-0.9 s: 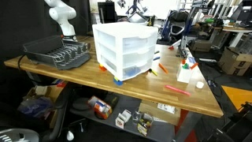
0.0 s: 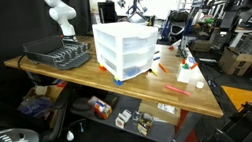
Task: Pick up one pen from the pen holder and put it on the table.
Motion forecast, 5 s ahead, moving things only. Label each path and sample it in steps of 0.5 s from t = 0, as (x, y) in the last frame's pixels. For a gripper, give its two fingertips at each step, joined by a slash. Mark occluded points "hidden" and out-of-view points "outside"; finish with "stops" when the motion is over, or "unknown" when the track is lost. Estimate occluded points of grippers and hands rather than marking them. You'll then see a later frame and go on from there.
white marker with orange cap: (188, 70) (188, 70) (188, 70) (188, 70) (188, 70) (188, 70) (188, 70) (187, 70) (187, 67) (190, 58) (191, 51)
gripper: (224, 42)/(220, 43) (217, 44)/(214, 47) (216, 43)/(213, 48) (206, 52)/(205, 59) (199, 57)/(199, 66) (198, 59)/(198, 69) (195, 63)/(195, 69) (194, 65)/(194, 67) (195, 62)/(195, 64) (203, 50)/(202, 51) (202, 46)/(202, 47)

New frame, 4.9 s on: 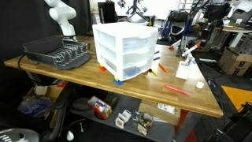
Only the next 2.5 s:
white marker with orange cap: (192, 49) (186, 60) (181, 71) (176, 79) (176, 87) (176, 88)
gripper: (203, 45)/(202, 46) (199, 66)/(198, 66) (194, 78)/(193, 78) (187, 79)/(186, 79) (189, 78)/(185, 77) (193, 70)/(186, 68)

